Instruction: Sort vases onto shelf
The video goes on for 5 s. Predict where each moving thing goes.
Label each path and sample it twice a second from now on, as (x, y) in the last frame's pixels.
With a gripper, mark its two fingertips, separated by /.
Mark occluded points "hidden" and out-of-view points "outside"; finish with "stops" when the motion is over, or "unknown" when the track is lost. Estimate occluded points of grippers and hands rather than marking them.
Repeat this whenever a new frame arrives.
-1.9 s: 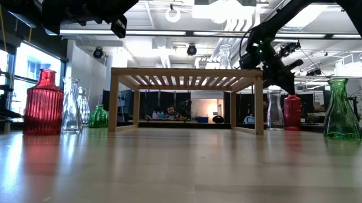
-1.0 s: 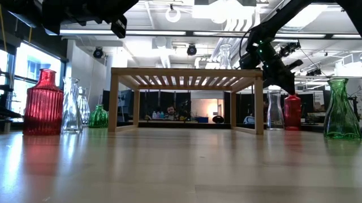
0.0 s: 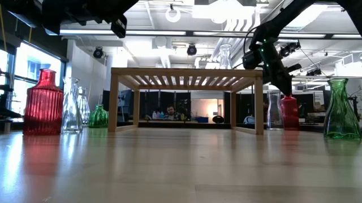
robot's right gripper: (287, 97)/(287, 97) (290, 94)/(290, 94) (290, 90)/(290, 90) (288, 90)/(290, 89) (286, 90)/(288, 89) (286, 90)/(288, 89) (285, 91)/(288, 90) (286, 93)/(289, 92) stops

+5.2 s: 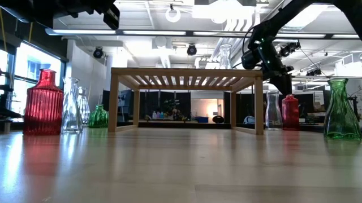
red ribbed glass vase: (290, 112) (290, 112) (291, 112) (291, 112) (286, 110) (277, 104) (278, 99) (279, 79) (283, 48) (291, 18) hidden
robot's right gripper: (287, 95)/(290, 93) (287, 95)/(290, 94) (288, 99)/(290, 98) (292, 97)/(292, 96) (287, 92)/(287, 92) (279, 86)/(279, 86) (280, 83)/(281, 83) (283, 66)/(284, 66) (296, 33)/(297, 33) (304, 8)/(304, 8) outside

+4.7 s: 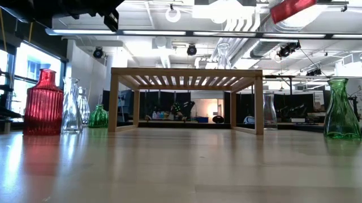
red ribbed glass vase: (294, 6) hidden hidden hidden hidden hidden hidden (208, 47) (204, 53) (203, 54) (200, 54)
robot's left gripper: outside outside outside (136, 1)/(136, 1) (137, 4)/(137, 4) (137, 5)/(137, 5) stops
robot's right gripper: outside outside outside outside outside outside (215, 21)/(215, 21) (219, 30)/(219, 30) (216, 38)/(215, 38) (215, 38)/(214, 38) (209, 37)/(208, 36)

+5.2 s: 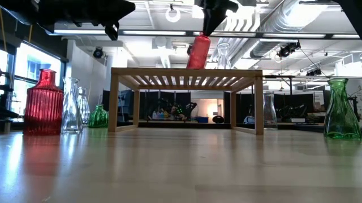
red ribbed glass vase: (199, 54) (191, 53) (190, 53) (190, 53) (190, 53) (190, 53) (191, 54) (197, 57) (199, 60) stops
robot's left gripper: (136, 7)/(135, 7) (135, 7)/(135, 7) (143, 18)/(143, 17) (145, 22)/(145, 22) (144, 29)/(144, 29) stops
robot's right gripper: (207, 36)/(205, 36) (201, 34)/(200, 33) (208, 17)/(208, 17) (198, 18)/(198, 19) (192, 25)/(201, 33) (182, 32)/(191, 39) (186, 35)/(190, 38) (195, 36)/(200, 38) (194, 46)/(199, 48) (196, 48)/(202, 50) (196, 49)/(204, 51)

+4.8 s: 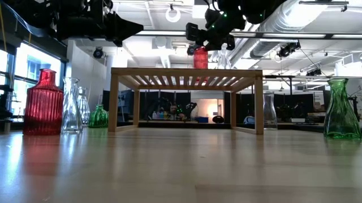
robot's left gripper: (144, 28)/(144, 28) (144, 28)/(144, 28) (144, 28)/(144, 28) (144, 28)/(144, 28) (143, 30)/(143, 30) (125, 10)/(125, 9) (106, 14)/(106, 14) outside outside outside outside
robot's right gripper: (196, 49)/(203, 50) (195, 49)/(205, 51) (194, 47)/(204, 49) (196, 34)/(206, 35) (193, 39)/(195, 39) (187, 52)/(188, 53) (187, 32)/(187, 33) (194, 15)/(192, 21) (201, 10)/(197, 17) (201, 12)/(198, 20) (202, 16)/(198, 23)

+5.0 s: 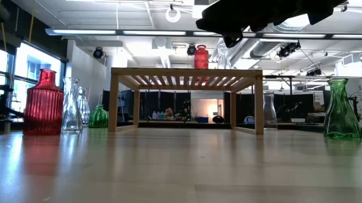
green embossed round vase: hidden (81, 78) (130, 98) (143, 103) (145, 104) (145, 104) (145, 104) (148, 104) (159, 105) (167, 102) (168, 46)
robot's left gripper: outside (83, 43)/(83, 41) (130, 74)/(130, 73) (142, 80)/(144, 75) (149, 65)/(150, 57) (141, 39)/(140, 35) (130, 60)/(130, 58) (140, 76)/(144, 69) (156, 80)/(162, 74) (172, 84)/(178, 80) (171, 29)/(175, 21)
robot's right gripper: (202, 16)/(198, 23) (203, 14)/(199, 21) (202, 30)/(200, 35) (205, 40)/(203, 44) (204, 38)/(202, 43) (205, 41)/(203, 45) stops

